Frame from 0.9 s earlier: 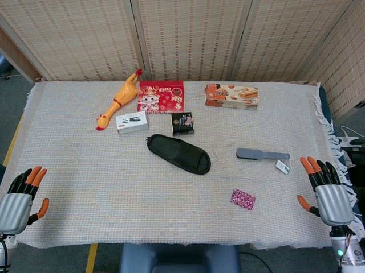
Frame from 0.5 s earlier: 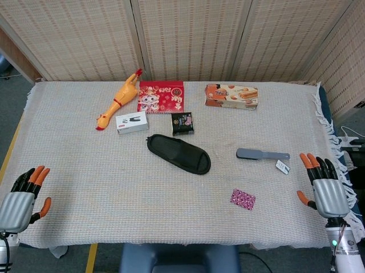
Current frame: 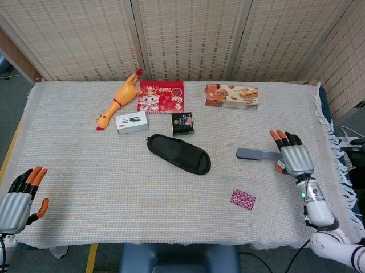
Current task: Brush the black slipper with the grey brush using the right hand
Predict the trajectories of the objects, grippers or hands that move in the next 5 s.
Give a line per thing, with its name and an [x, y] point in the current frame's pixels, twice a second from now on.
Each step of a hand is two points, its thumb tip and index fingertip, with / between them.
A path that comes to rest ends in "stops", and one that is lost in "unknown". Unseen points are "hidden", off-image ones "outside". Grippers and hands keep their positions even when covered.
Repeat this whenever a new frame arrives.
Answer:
grey brush: [262, 155] [262, 155] [262, 155] [262, 155] [262, 154] [262, 153] [262, 144] [233, 144] [215, 151] [199, 151] [205, 152]
left hand: [47, 199]/[46, 169] [45, 200]/[44, 170] [45, 200]/[44, 171] [44, 201]/[44, 172] [43, 200]/[43, 171] [43, 201]/[44, 172] [45, 201]/[46, 172] [46, 202]/[48, 173] [42, 203]/[43, 174] stops
right hand: [277, 165]/[271, 131] [261, 164]/[255, 135] [256, 162]/[252, 144] [255, 158]/[252, 145] [254, 157]/[251, 145] [252, 156]/[250, 143] [252, 148]/[250, 134] [223, 148]/[219, 135] [205, 156]/[201, 143] [191, 157]/[185, 143] [196, 157]/[190, 144]

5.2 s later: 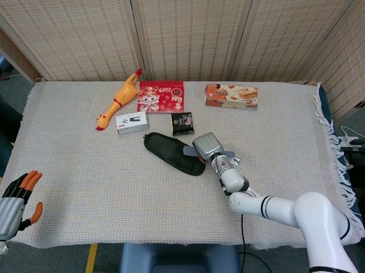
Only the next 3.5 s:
grey brush: [209, 152] [198, 151] [202, 151] [207, 151] [230, 157] [252, 162] stops
right hand: [200, 158]/[194, 144] [189, 156]/[184, 143] [193, 156]/[188, 143] [198, 156]/[193, 143] [220, 161]/[215, 148] [244, 169]/[237, 152] [250, 174]/[239, 150] [279, 180]/[274, 151]

